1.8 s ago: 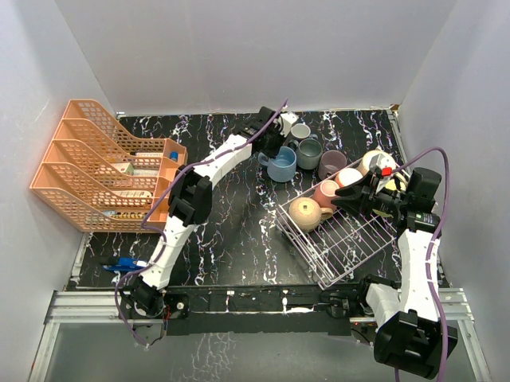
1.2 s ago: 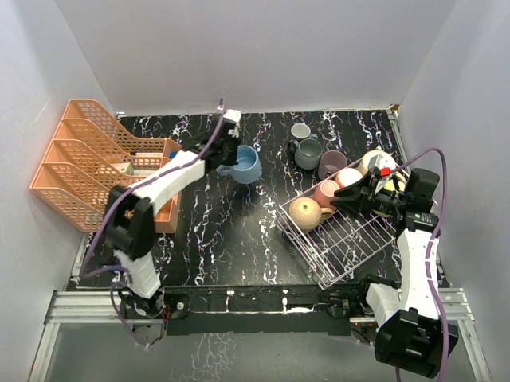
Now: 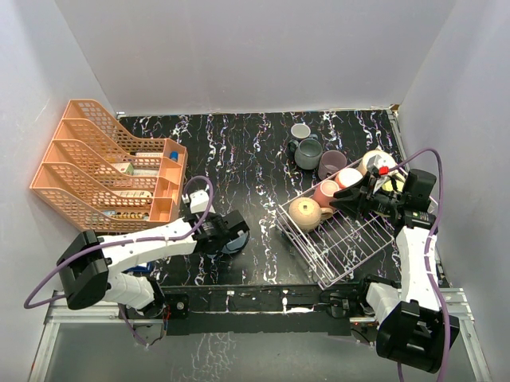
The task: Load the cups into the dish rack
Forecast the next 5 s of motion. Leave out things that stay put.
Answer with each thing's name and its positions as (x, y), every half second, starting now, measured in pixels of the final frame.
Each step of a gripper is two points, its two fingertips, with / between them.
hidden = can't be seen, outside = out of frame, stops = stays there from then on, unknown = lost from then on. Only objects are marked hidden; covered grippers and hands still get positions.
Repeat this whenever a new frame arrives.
light blue mug: (232, 239) (229, 241) (228, 240) (228, 240) (228, 239) (231, 238) (239, 233) (251, 212) (253, 195) (246, 207) (239, 219)
robot's left gripper: (210, 235)/(213, 234) (206, 241)/(218, 236) (199, 220)/(228, 229) (208, 222)/(222, 230) (218, 225)/(221, 227) (219, 227)/(221, 228) (220, 225)/(222, 225) (232, 202)/(233, 202) (233, 188)/(233, 187) (233, 198)/(234, 197) (222, 218)/(224, 217)
robot's right gripper: (330, 201)/(333, 193) (330, 201)/(333, 193) (330, 200)/(334, 193) (330, 200)/(334, 193) (330, 201)/(334, 193) (330, 202)/(334, 194) (327, 201)/(329, 193) (313, 191)/(315, 184) (303, 198)/(301, 195) (287, 199)/(286, 198) (287, 203)/(285, 201)

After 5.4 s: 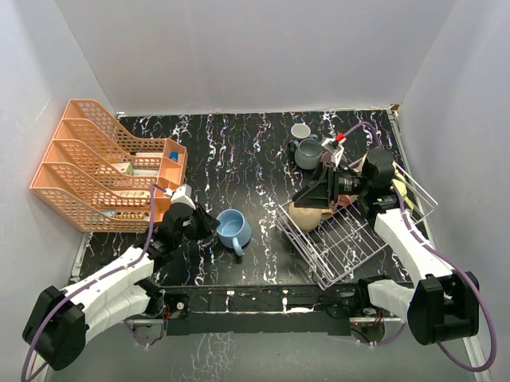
light blue mug: (233, 229) (233, 230) (233, 230) (232, 230) (233, 217) (248, 186) (265, 171) (273, 169) (280, 170) (289, 173) (311, 164)
robot's left gripper: (215, 222)/(218, 221) (203, 205)/(223, 206) (210, 219)/(225, 224) (219, 223)/(221, 223) (217, 214)/(219, 214) (230, 181)/(230, 181) (254, 168)/(255, 168) (263, 166)/(264, 167) (265, 165)/(267, 166) (249, 184)/(260, 192) (227, 183)/(252, 194)
robot's right gripper: (293, 202)/(292, 197) (298, 205)/(296, 197) (300, 206)/(298, 196) (301, 208)/(299, 199) (297, 209)/(293, 201) (285, 198)/(282, 194) (283, 191)/(281, 195) (281, 188)/(280, 193) (281, 191)/(281, 193) (294, 191)/(294, 193) (315, 180)/(316, 179)

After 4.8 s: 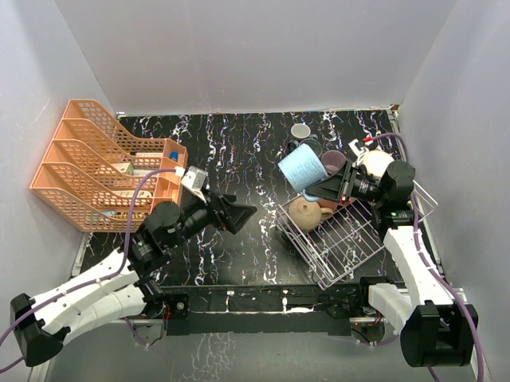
light blue mug: (303, 169) (327, 152) (342, 170) (355, 187) (359, 196) (363, 207) (364, 209) stops
robot's left gripper: (236, 196)/(256, 206) (205, 182)/(230, 187) (198, 199)/(222, 207) stops
robot's right gripper: (306, 188)/(306, 188) (329, 174)/(332, 172) (351, 189)/(355, 187) (362, 205)/(367, 203) (368, 212)/(373, 209) (377, 221)/(381, 218) (374, 225)/(380, 222) (370, 227)/(378, 221) (376, 221)/(384, 215) (378, 217)/(393, 206) (379, 219)/(391, 208)

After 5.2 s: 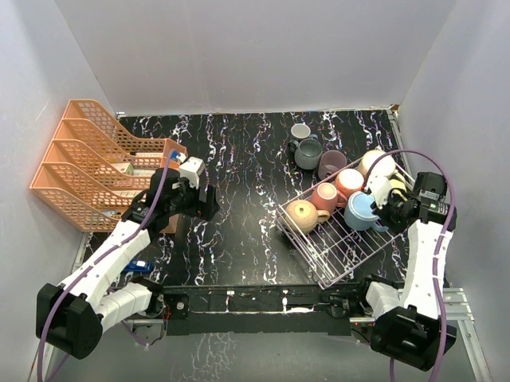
grey-green mug: (308, 153) (308, 153) (308, 153) (308, 153) (308, 153) (308, 153) (308, 153) (308, 153) (305, 154) (297, 157) (287, 164)
robot's left gripper: (195, 198)/(219, 207) (195, 198)/(219, 207) (195, 198)/(219, 207) (195, 198)/(219, 207) (193, 197)/(217, 205) (188, 193)/(214, 201) (181, 194)/(209, 201) stops
robot's right gripper: (382, 222)/(384, 220) (382, 223)/(384, 222) (385, 215)/(387, 213) (385, 204)/(391, 199) (365, 183)/(375, 172) (319, 162)/(333, 148) (306, 145)/(324, 135) (311, 150)/(323, 145) (310, 150)/(317, 146) (303, 152)/(308, 149) (295, 157)/(297, 156)

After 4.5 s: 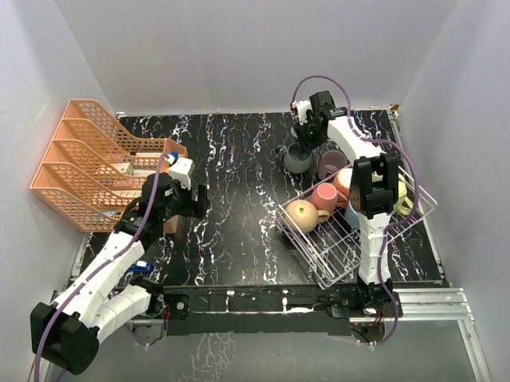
grey-green mug: (296, 158) (286, 164) (277, 167) (276, 153) (292, 152) (306, 165) (311, 183) (313, 194) (312, 199) (312, 200) (294, 202)
robot's left gripper: (185, 194)/(209, 202) (186, 195)/(209, 202) (188, 193)/(212, 200) (218, 192)/(228, 192) (235, 189)/(226, 185) (289, 209)/(277, 203) (296, 215)/(284, 209) (305, 220)/(298, 213) (314, 223)/(310, 218) (312, 222)/(311, 221) (297, 226)/(296, 224)
robot's right gripper: (302, 152)/(308, 149) (295, 158)/(297, 156) (286, 159)/(287, 158) (282, 137)/(283, 135) (297, 122)/(299, 118) (313, 145)/(315, 141) (319, 168)/(320, 164) (317, 183)/(319, 179) (317, 189)/(319, 186) (320, 192)/(323, 186) (320, 210)/(329, 191)

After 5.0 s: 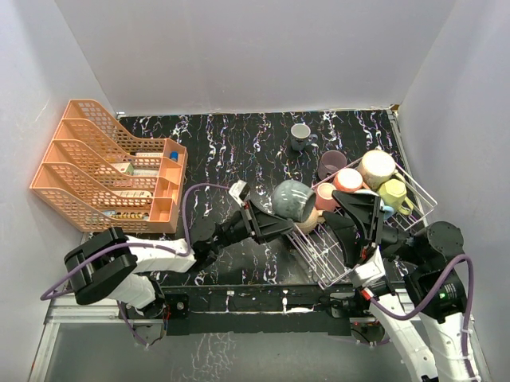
light blue mug: (366, 209) (366, 209) (366, 209) (366, 209) (366, 209) hidden hidden hidden (345, 218) stops
grey-green mug: (293, 202) (266, 196) (250, 196) (247, 205) (245, 206) (243, 206) (240, 205) (236, 205) (233, 205) (239, 206) (243, 204)
wire dish rack: (353, 216) (353, 216) (353, 216) (353, 216) (353, 216) (352, 217) (346, 220) (339, 222) (331, 224) stops
round tan mug: (304, 216) (304, 216) (304, 216) (304, 216) (304, 216) (303, 216) (296, 218) (288, 218) (281, 219) stops
pink mug: (326, 198) (326, 198) (326, 198) (326, 198) (326, 198) (325, 198) (320, 200) (313, 202) (307, 203) stops
orange mug: (349, 182) (349, 182) (349, 182) (349, 182) (349, 182) (349, 182) (344, 185) (337, 188) (331, 190) stops
cream mug: (376, 166) (376, 166) (376, 166) (376, 166) (376, 166) (376, 166) (371, 171) (366, 174) (361, 177) stops
yellow-green mug: (394, 195) (394, 195) hidden (394, 195) (394, 195) (394, 195) (388, 199) (381, 202) (375, 205) stops
robot's left gripper: (294, 225)/(293, 223) (268, 215)/(267, 213) (255, 218)/(254, 217) (249, 228)/(250, 227) (247, 228)/(248, 227) (246, 227)/(247, 226) (240, 226)/(242, 226) (233, 227)/(235, 226) (235, 228)/(237, 227) (240, 227)/(242, 227) (245, 225)/(247, 225)
robot's right gripper: (321, 212)/(330, 192) (322, 215)/(329, 184) (324, 223)/(324, 215) (324, 238)/(324, 231) (320, 241)/(320, 236) (305, 240)/(304, 235) (281, 239)/(280, 235) (270, 231)/(269, 223) (306, 261)/(297, 240) (320, 281)/(310, 261) (319, 278)/(314, 269)

